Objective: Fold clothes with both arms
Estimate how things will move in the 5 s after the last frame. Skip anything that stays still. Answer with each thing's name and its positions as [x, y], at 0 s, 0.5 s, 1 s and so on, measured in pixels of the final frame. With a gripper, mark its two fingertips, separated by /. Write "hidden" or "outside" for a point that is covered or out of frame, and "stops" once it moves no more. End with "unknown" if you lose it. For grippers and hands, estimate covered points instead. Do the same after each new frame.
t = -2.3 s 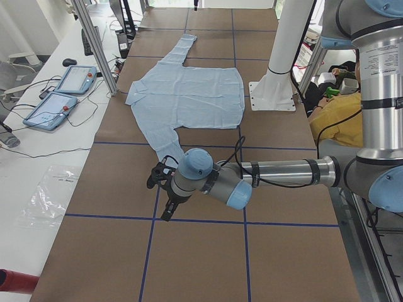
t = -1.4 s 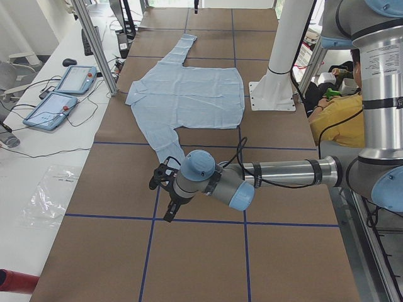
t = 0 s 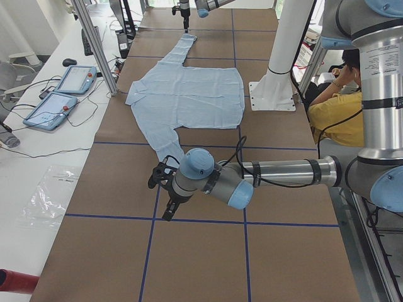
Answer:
robot's left gripper: [167, 215]/[177, 194] [167, 215]/[177, 194] [166, 214]/[177, 194] [166, 214]/[177, 194] [166, 214]/[177, 194] [166, 214]/[177, 194] [166, 213]/[177, 192] [165, 210]/[176, 190] [164, 209]/[176, 189] [164, 207]/[176, 188] [166, 205]/[178, 186]
robot's right gripper: [188, 34]/[189, 29] [187, 37]/[188, 32] [186, 38]/[188, 33] [185, 38]/[188, 34] [186, 38]/[188, 35] [187, 37]/[187, 37] [182, 34]/[182, 34] [178, 39]/[178, 39] [171, 54]/[171, 54] [164, 73]/[164, 73] [166, 84]/[166, 84]

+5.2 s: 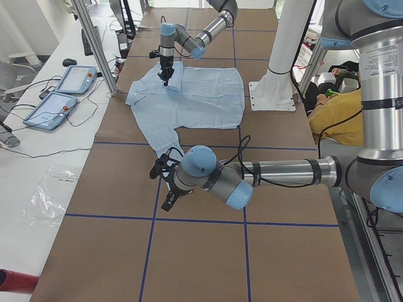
robot's left gripper: [166, 204]/[178, 185] [166, 204]/[178, 184] [167, 201]/[178, 181] [174, 191]/[181, 173] [179, 191]/[184, 174] [176, 196]/[181, 179] [175, 197]/[179, 181] [176, 196]/[179, 185] [177, 196]/[179, 188] [173, 179]/[173, 179] [171, 132]/[171, 132]
robot's right gripper: [166, 87]/[167, 87] [167, 90]/[168, 90] [167, 95]/[168, 94] [165, 92]/[172, 90] [167, 77]/[177, 76] [169, 66]/[179, 66] [170, 65]/[179, 65] [169, 65]/[179, 65] [169, 65]/[179, 65] [169, 65]/[179, 64] [169, 57]/[179, 57]

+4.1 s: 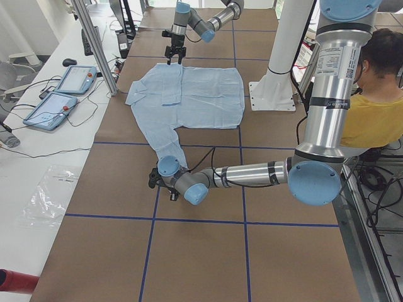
light blue shirt: [182, 107] [182, 105] [182, 103] [184, 99] [186, 96] stops
robot's left gripper: [178, 194]/[179, 190] [170, 170]/[170, 170] [173, 120]/[173, 120] [177, 81]/[177, 81] [184, 67]/[184, 67] [186, 67]/[184, 62] [191, 68]/[187, 55] [188, 79]/[186, 66] [179, 84]/[178, 71] stops
robot's right gripper: [169, 65]/[179, 65] [170, 64]/[179, 63] [169, 54]/[179, 53] [171, 46]/[179, 46] [174, 42]/[181, 40] [174, 41]/[182, 40] [184, 52]/[192, 50] [213, 66]/[220, 62] [229, 72]/[236, 67] [232, 72]/[237, 68] [232, 72]/[236, 69]

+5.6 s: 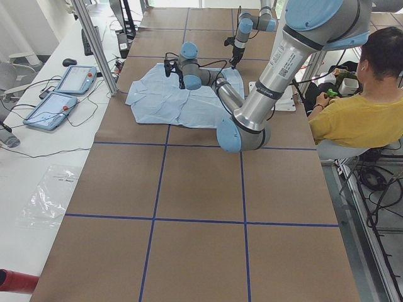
light blue shirt: [186, 96] [186, 96] [186, 96] [186, 96] [186, 96] [186, 96] [186, 95] [186, 93] [187, 91] [183, 91] [178, 93]
robot's left gripper: [181, 88]/[180, 74] [204, 102]/[202, 89] [223, 119]/[220, 108] [232, 126]/[228, 117] [236, 128]/[233, 120] [236, 128]/[235, 124] [236, 128]/[235, 125] [237, 122]/[237, 121] [241, 101]/[241, 101] [234, 87]/[234, 87] [203, 91]/[203, 91]
robot's right gripper: [233, 70]/[233, 69] [233, 69]/[233, 69] [233, 69]/[233, 69] [233, 69]/[233, 69] [233, 69]/[233, 69] [233, 69]/[233, 69] [233, 69]/[233, 69] [233, 67]/[233, 67] [236, 56]/[236, 56] [230, 50]/[230, 50] [208, 47]/[208, 47]

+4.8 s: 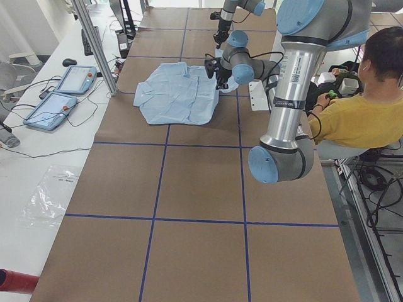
light blue shirt: [180, 93] [176, 93] [171, 94] stops
robot's left gripper: [215, 89]/[215, 89] [186, 96]/[186, 96] [163, 108]/[163, 108] [151, 116]/[151, 116] [149, 119]/[149, 119] [149, 121]/[148, 117] stops
robot's right gripper: [217, 49]/[217, 49] [195, 47]/[195, 47] [176, 54]/[176, 54] [165, 61]/[165, 61] [164, 63]/[164, 63] [160, 63]/[166, 61] [172, 60]/[181, 57] [185, 66]/[194, 64] [188, 68]/[197, 65] [189, 68]/[198, 66] [191, 68]/[199, 67]

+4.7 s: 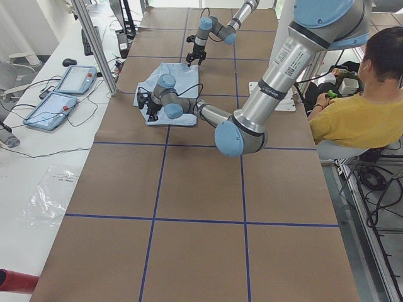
light blue shirt: [169, 95] [169, 95] [171, 94] [187, 89] [203, 83] [210, 81] stops
robot's left gripper: [150, 121]/[148, 115] [150, 121]/[148, 115] [150, 121]/[149, 115] [150, 119]/[149, 112] [156, 109]/[155, 102] [183, 100]/[181, 89] [200, 102]/[195, 89] [206, 105]/[200, 92] [207, 109]/[202, 96] [206, 115]/[201, 104] [205, 112]/[202, 105]
robot's right gripper: [190, 68]/[199, 66] [194, 69]/[199, 68] [199, 64]/[199, 64] [213, 55]/[213, 55] [244, 57]/[245, 56] [247, 57]/[253, 53] [212, 49]/[222, 47] [202, 45]/[211, 44] stops

